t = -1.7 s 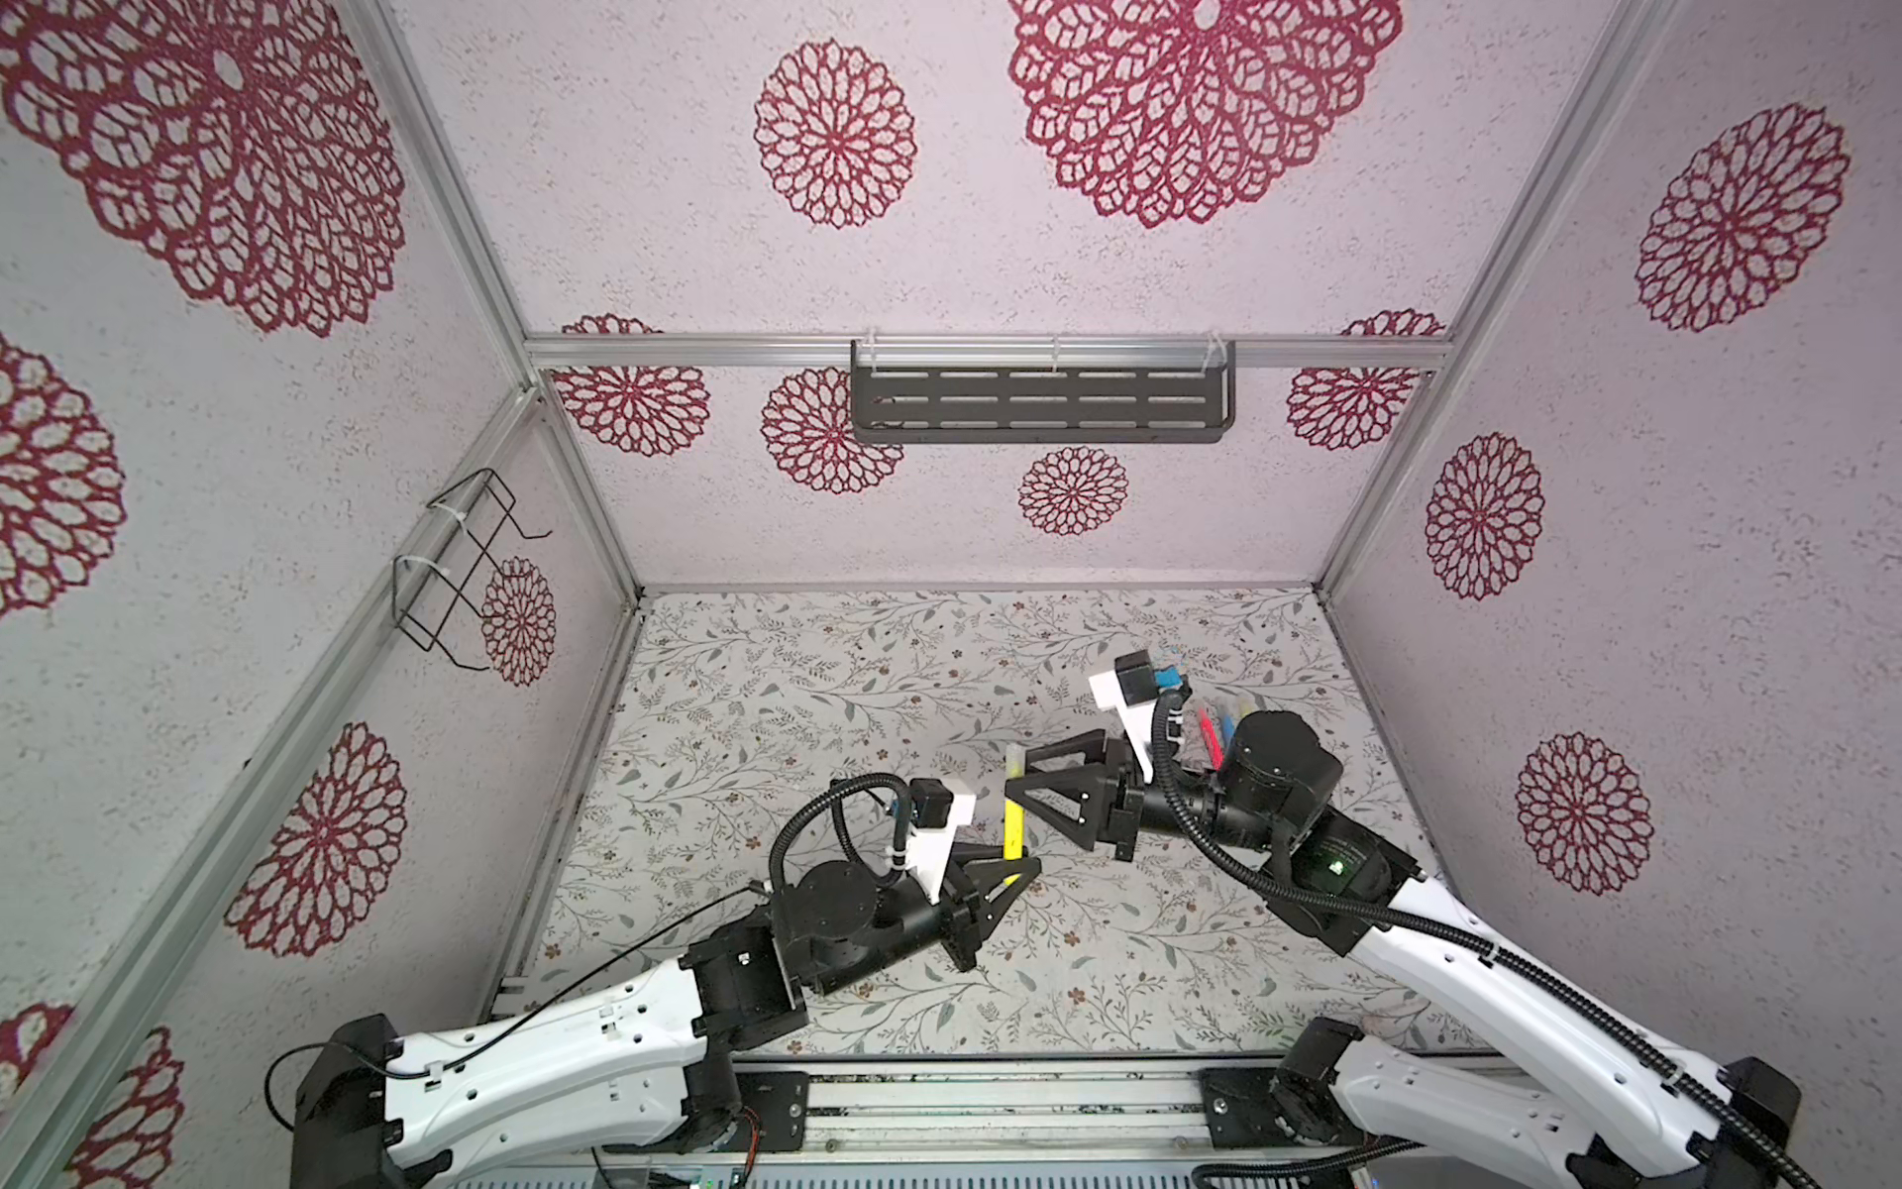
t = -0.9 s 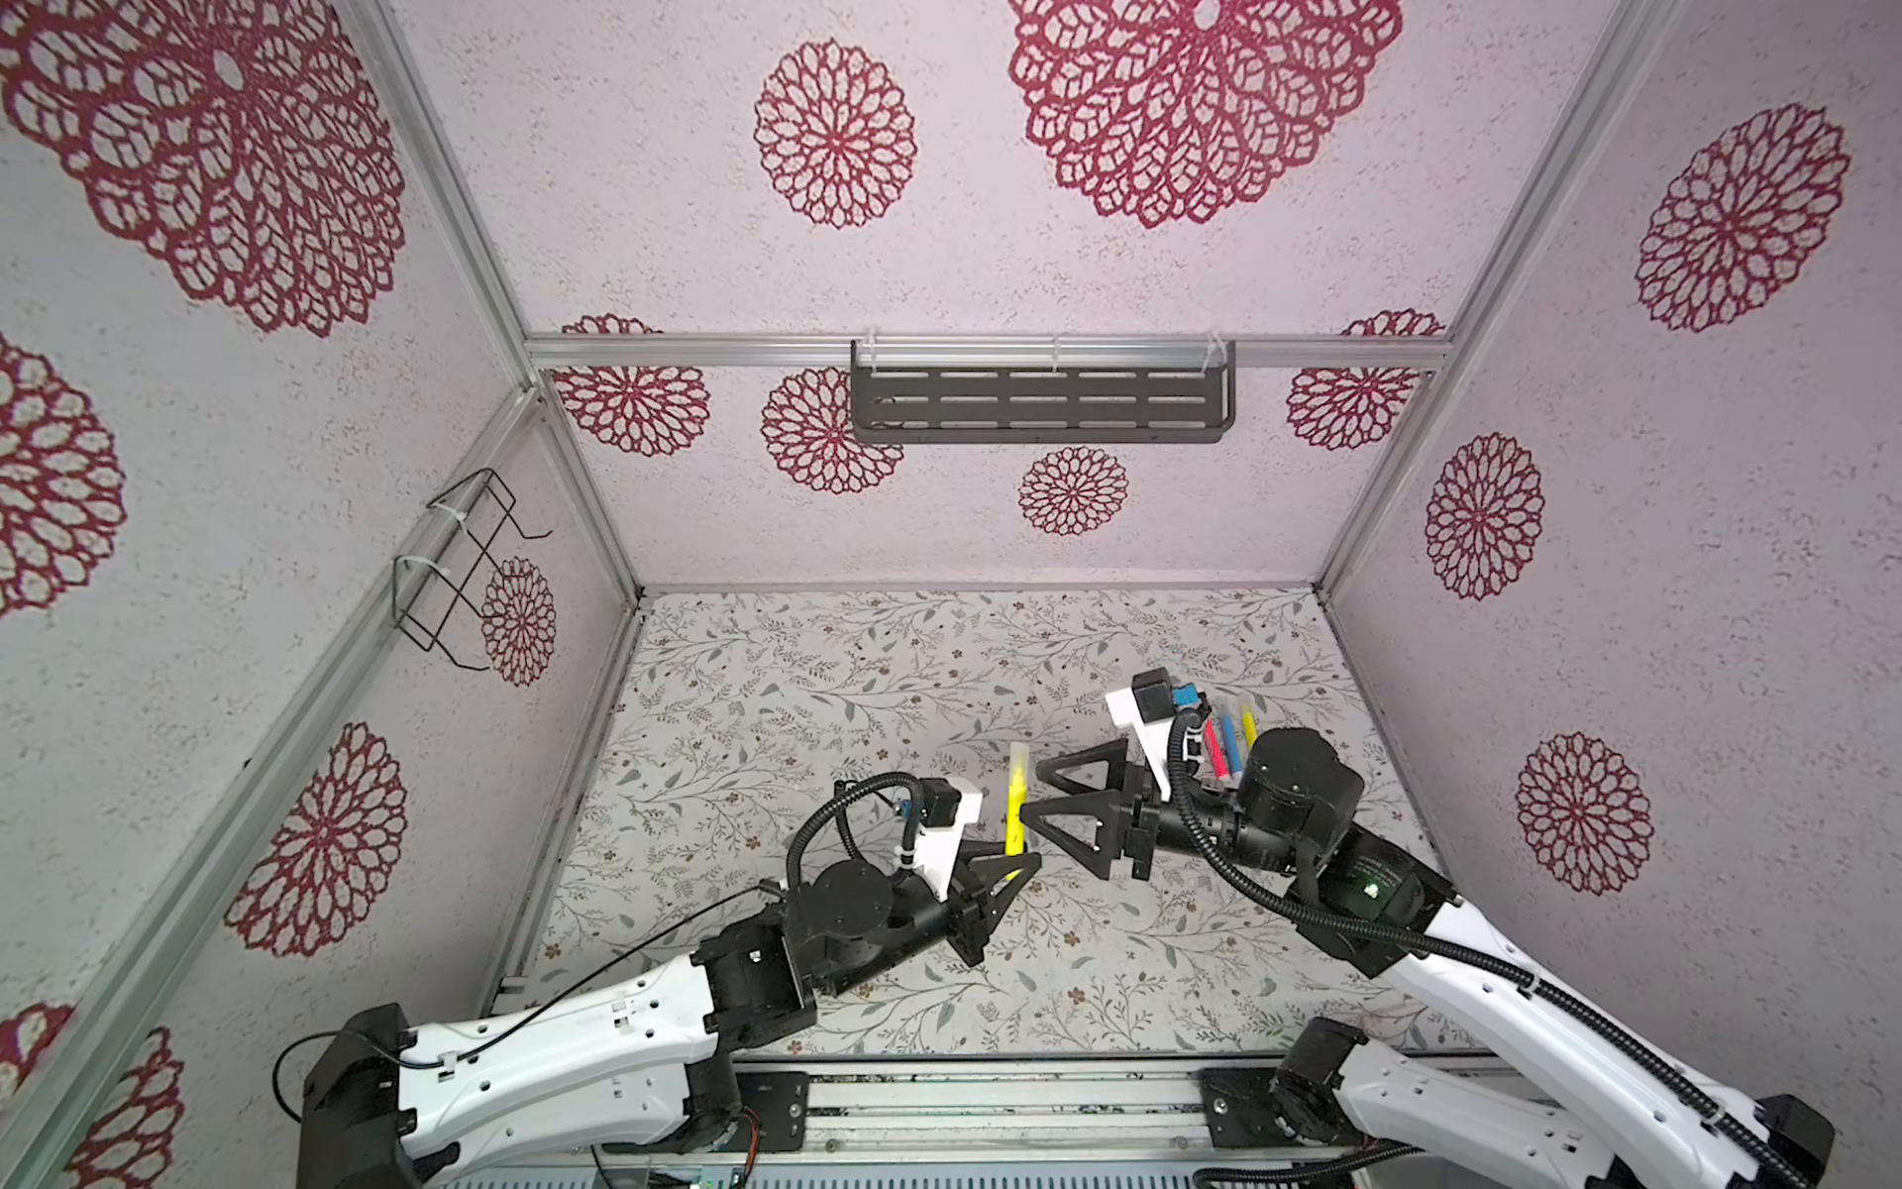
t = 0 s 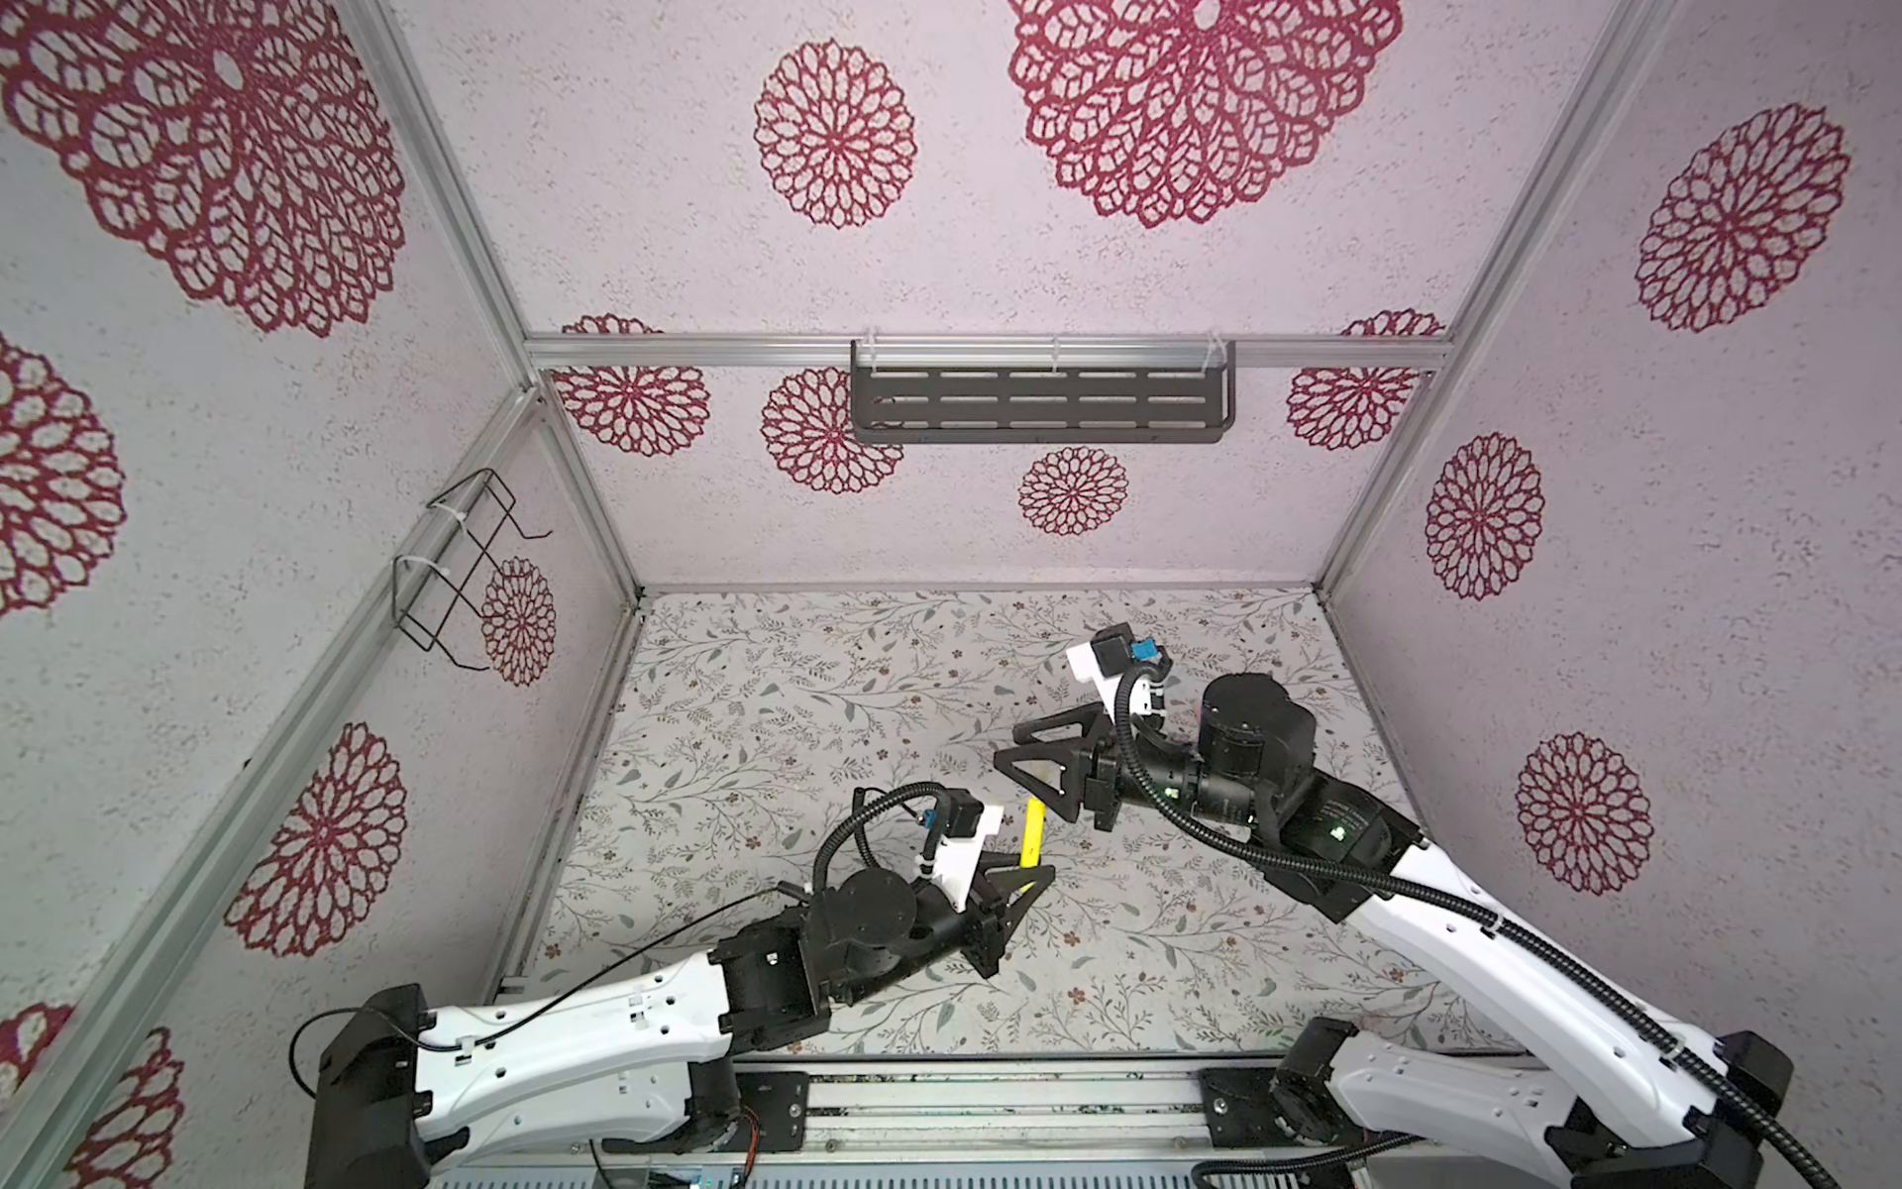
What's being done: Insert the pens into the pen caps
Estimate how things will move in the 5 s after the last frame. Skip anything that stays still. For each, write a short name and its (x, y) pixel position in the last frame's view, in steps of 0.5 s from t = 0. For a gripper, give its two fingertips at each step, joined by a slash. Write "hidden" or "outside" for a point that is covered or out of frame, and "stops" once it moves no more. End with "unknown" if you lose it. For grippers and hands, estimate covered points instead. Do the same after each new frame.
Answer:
yellow highlighter pen: (1031, 835) (1033, 832) (1037, 829) (1040, 833) (1038, 842) (1034, 853) (1031, 860) (1027, 865) (1022, 865) (1019, 868) (990, 820)
clear pen cap: (1040, 782) (1042, 777) (1047, 774) (1053, 781) (1054, 793) (1052, 806) (1050, 814) (1048, 820) (1043, 820) (1043, 823) (995, 771)
robot's left gripper: (1042, 864)/(1052, 873) (1041, 864)/(1051, 873) (1043, 864)/(1053, 873) (1045, 867)/(1055, 877) (1039, 874)/(1049, 884) (1035, 882)/(1045, 893) (1033, 888)/(1042, 899) (1027, 890)/(1036, 901) (1021, 890)/(1029, 900) (1018, 893)/(1026, 903) (988, 812)/(998, 821)
robot's right gripper: (995, 759)/(1012, 735) (999, 756)/(1005, 746) (1000, 757)/(1005, 749) (1012, 765)/(1017, 757) (1011, 777)/(1017, 769) (1006, 788)/(1012, 779) (1006, 800)/(1011, 791) (1003, 802)/(1009, 794) (998, 802)/(1004, 795) (998, 803)/(1005, 796) (1014, 891)/(1043, 847)

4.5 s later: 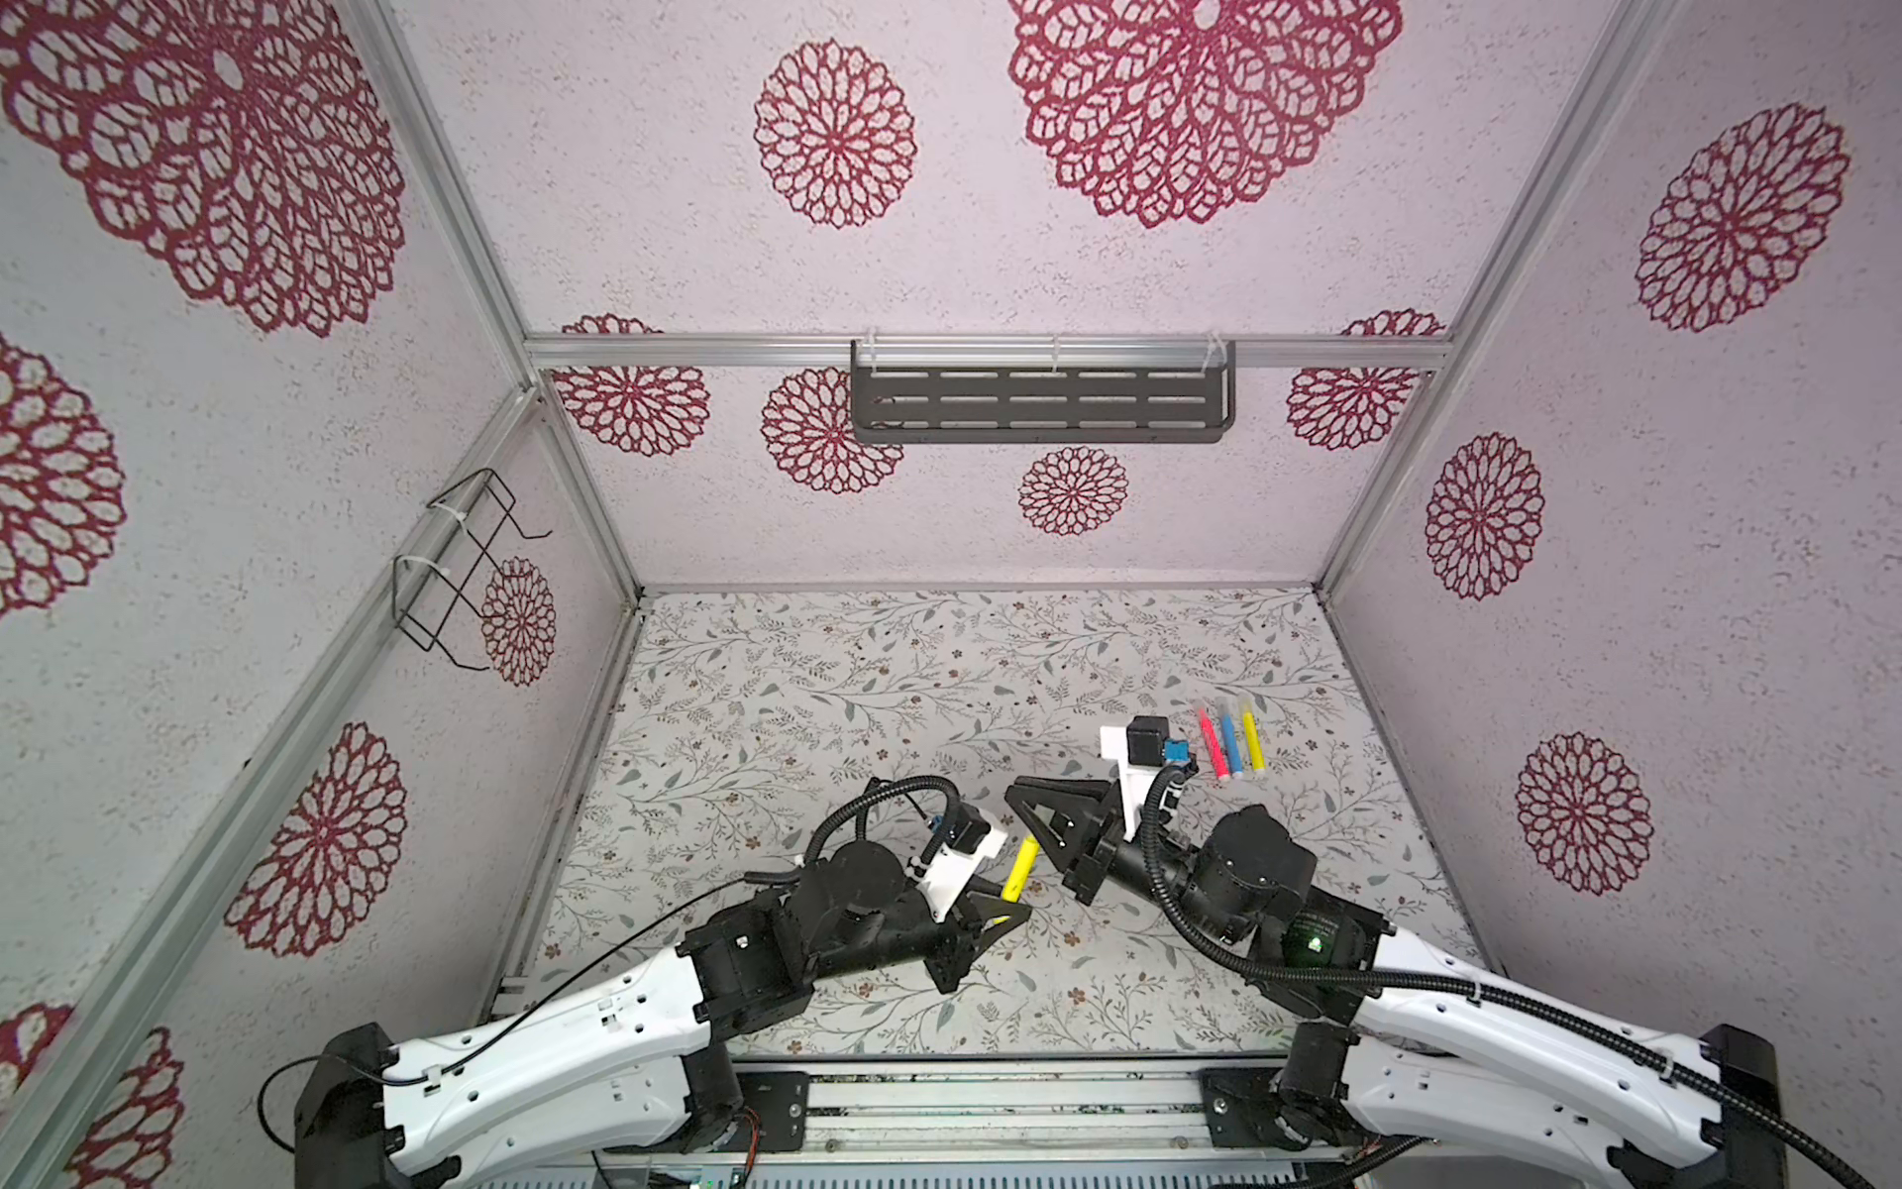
yellow highlighter pen: (1019, 868) (990, 820) (975, 788) (988, 799) (993, 806) (1007, 800) (1079, 752) (1132, 737) (1145, 763) (1162, 775) (1183, 765)
clear pen cap: (1043, 823) (995, 771) (967, 736) (983, 748) (990, 755) (1007, 743) (1082, 704) (1129, 687) hidden hidden hidden
robot's left gripper: (1018, 893)/(1026, 903) (988, 812)/(998, 821) (995, 826)/(1005, 834) (1005, 841)/(1015, 849) (1010, 842)/(1021, 851) (983, 827)/(1027, 858) (953, 825)/(1000, 851) (944, 826)/(991, 850) (931, 823)/(979, 846) (912, 823)/(959, 843) (903, 825)/(951, 844)
robot's right gripper: (998, 803)/(1005, 796) (1014, 891)/(1043, 847) (1018, 858)/(1048, 810) (978, 826)/(1006, 790) (976, 812)/(984, 801) (993, 792)/(1001, 784) (1068, 739)/(1078, 734) (1123, 727)/(1134, 724) (1145, 742)/(1155, 740) (1143, 758)/(1152, 756) (1167, 749)/(1176, 748)

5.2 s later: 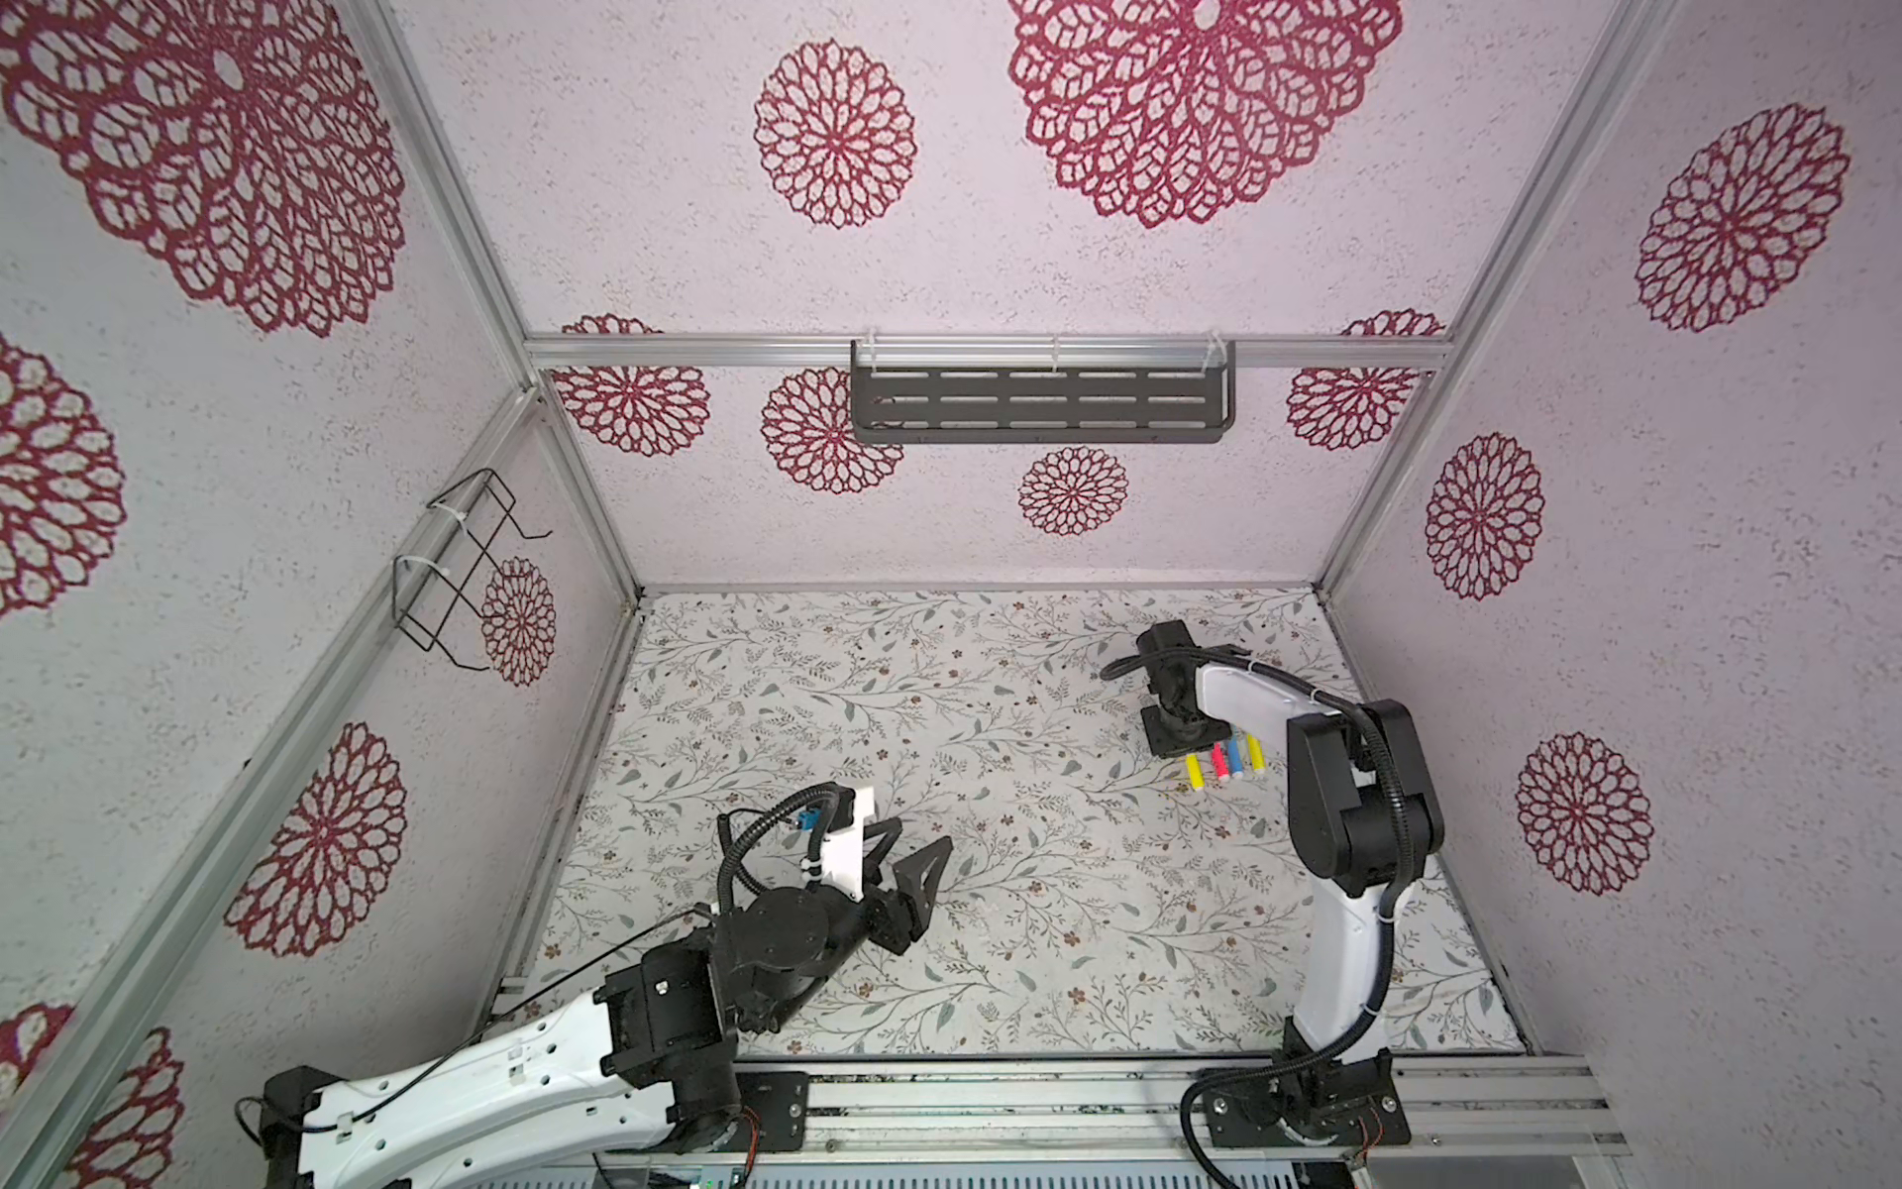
robot's left gripper: (903, 826)/(950, 845) (898, 826)/(947, 844) (855, 785)/(916, 796) (769, 776)/(838, 772) (692, 814)/(780, 793) (641, 819)/(726, 783) (646, 833)/(732, 802) (634, 835)/(718, 800) (627, 824)/(709, 787) (611, 825)/(693, 783) (609, 822)/(689, 781)
robot's right gripper: (1183, 744)/(1192, 742) (1174, 744)/(1212, 736) (1184, 691)/(1227, 688) (1203, 757)/(1250, 754) (1229, 803)/(1313, 812) (1237, 819)/(1321, 834) (1256, 818)/(1340, 839) (1268, 784)/(1353, 811) (1284, 759)/(1367, 792) (1253, 777)/(1335, 798) (1236, 773)/(1317, 787)

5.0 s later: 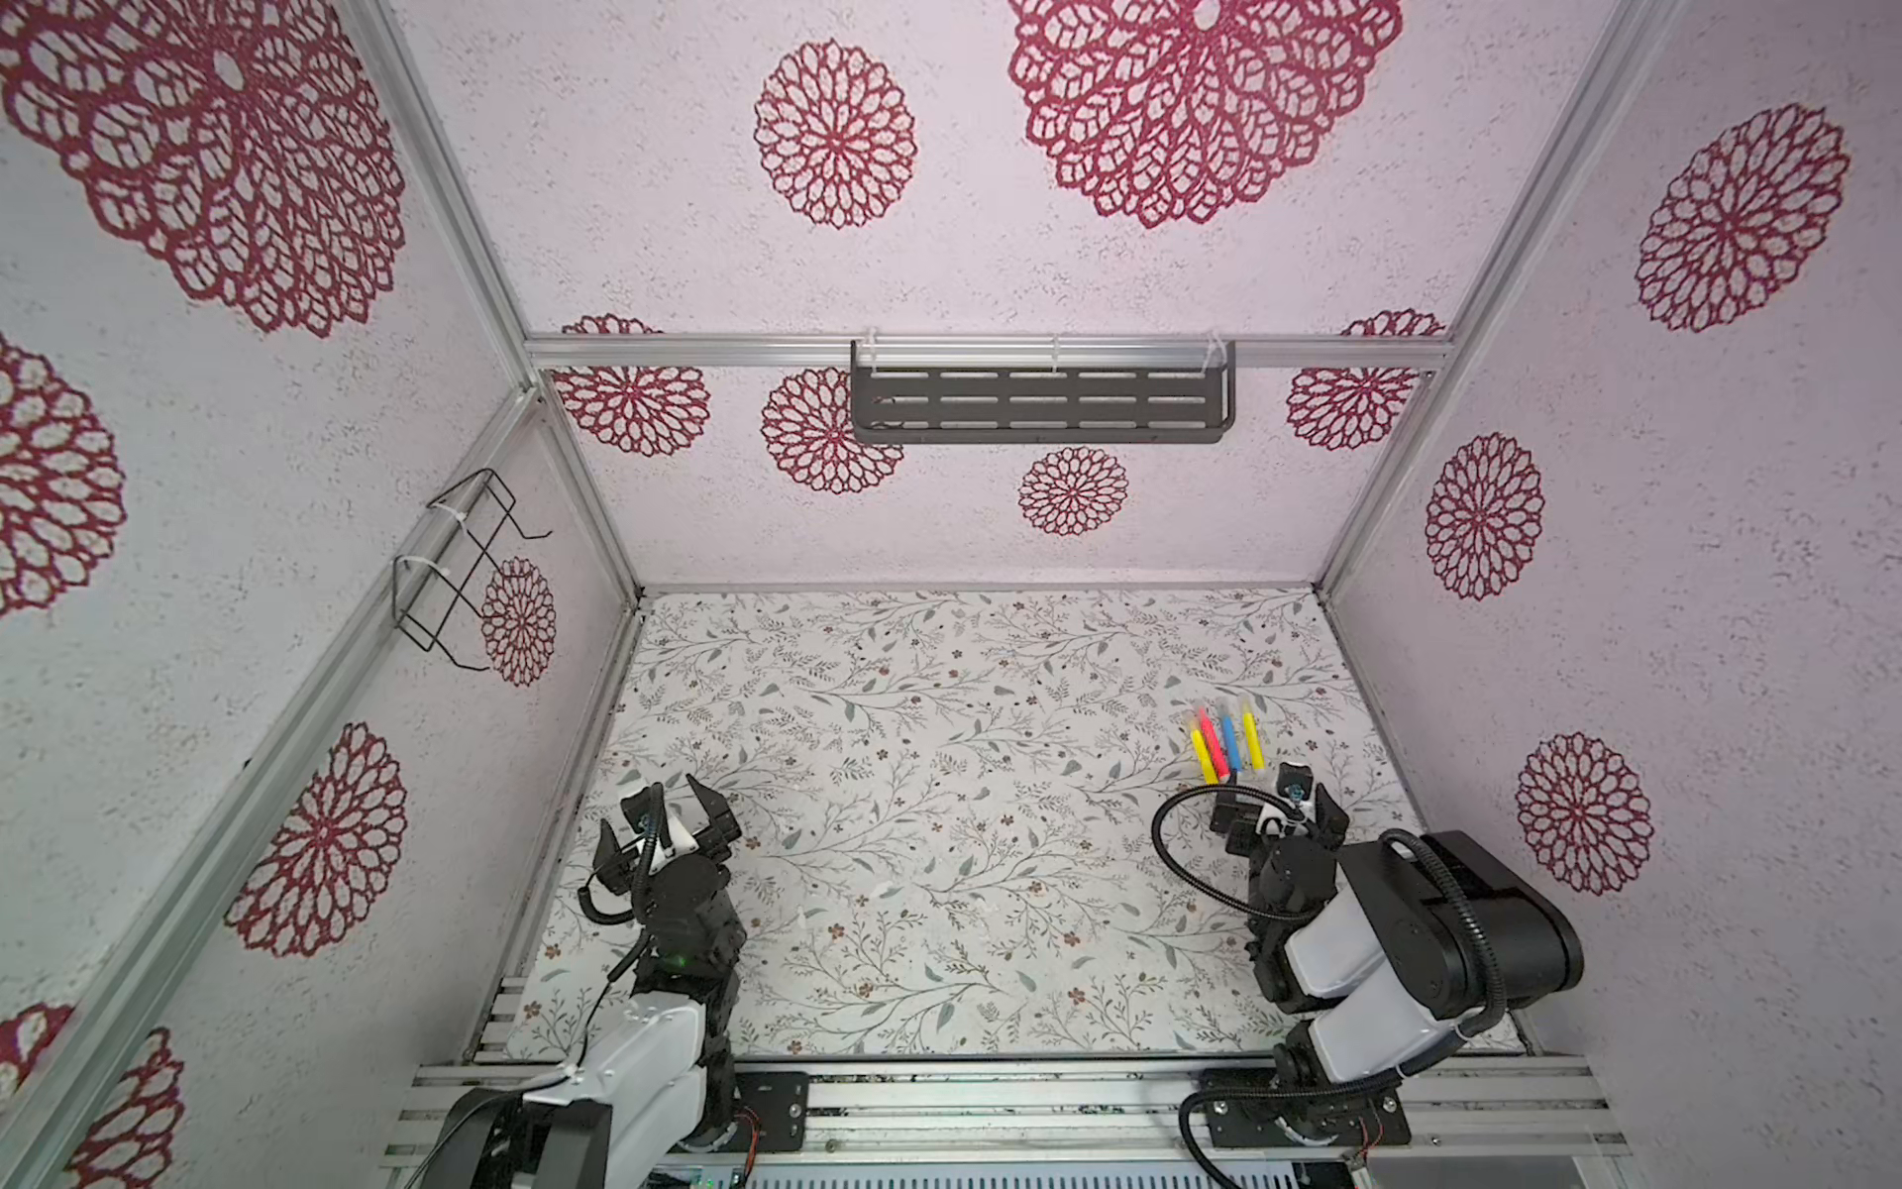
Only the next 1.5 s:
robot's left gripper: (609, 822)/(689, 781) (620, 799)/(699, 762) (637, 741)/(712, 719) (656, 731)/(729, 715)

